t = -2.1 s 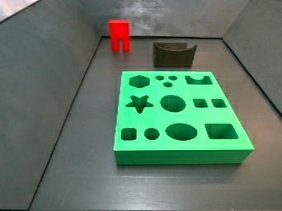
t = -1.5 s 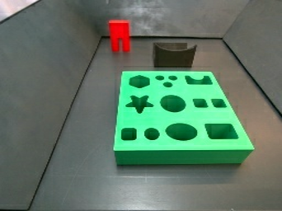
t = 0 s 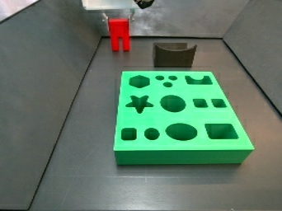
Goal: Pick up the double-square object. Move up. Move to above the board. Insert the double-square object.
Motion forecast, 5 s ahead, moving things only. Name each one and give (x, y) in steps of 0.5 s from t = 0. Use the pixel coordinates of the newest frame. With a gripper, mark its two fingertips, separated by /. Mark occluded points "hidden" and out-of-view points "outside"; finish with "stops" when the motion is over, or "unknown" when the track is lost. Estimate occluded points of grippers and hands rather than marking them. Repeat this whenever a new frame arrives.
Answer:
red double-square peg: (119, 33) (120, 33) (119, 27) (118, 17) (117, 5) (115, 0) hidden hidden hidden hidden (126, 0)
gripper: (126, 30)/(115, 30) (126, 31)/(115, 31) (126, 26)/(115, 27) (125, 13)/(114, 13) outside outside outside outside outside outside outside

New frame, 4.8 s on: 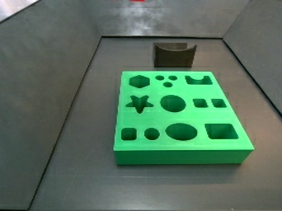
red double-square peg: (123, 0) (130, 0) (136, 0) (158, 0) (177, 10) (194, 22) (209, 34) (221, 47) (227, 63) (224, 78) (216, 83)
gripper: outside outside outside outside outside (208, 13)/(183, 13) (222, 27)/(198, 28) (234, 40)/(211, 41) (240, 60)/(218, 61) (235, 73)/(216, 76) (225, 79)/(205, 81)

